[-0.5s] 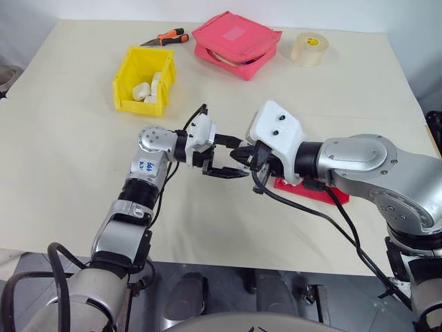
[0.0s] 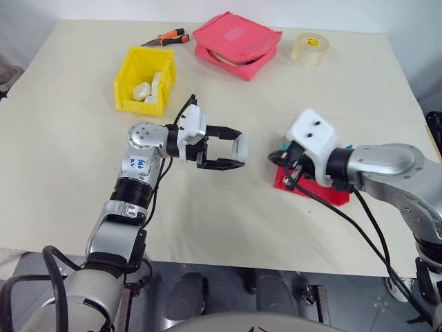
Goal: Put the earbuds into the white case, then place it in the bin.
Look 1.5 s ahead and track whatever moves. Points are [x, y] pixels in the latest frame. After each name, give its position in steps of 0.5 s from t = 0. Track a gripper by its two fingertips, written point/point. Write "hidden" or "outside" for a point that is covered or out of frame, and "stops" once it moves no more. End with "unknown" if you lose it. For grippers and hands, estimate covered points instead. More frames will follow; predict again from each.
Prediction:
white earbud case: [240, 148] [189, 72] [136, 50] [129, 90]
left gripper: [242, 133]/[245, 164] [180, 62]/[201, 83] [123, 36]/[153, 50] [121, 53]/[152, 69]
right gripper: [269, 156]/[269, 158] [286, 133]/[273, 159] [293, 120]/[277, 154] [295, 116]/[281, 152]

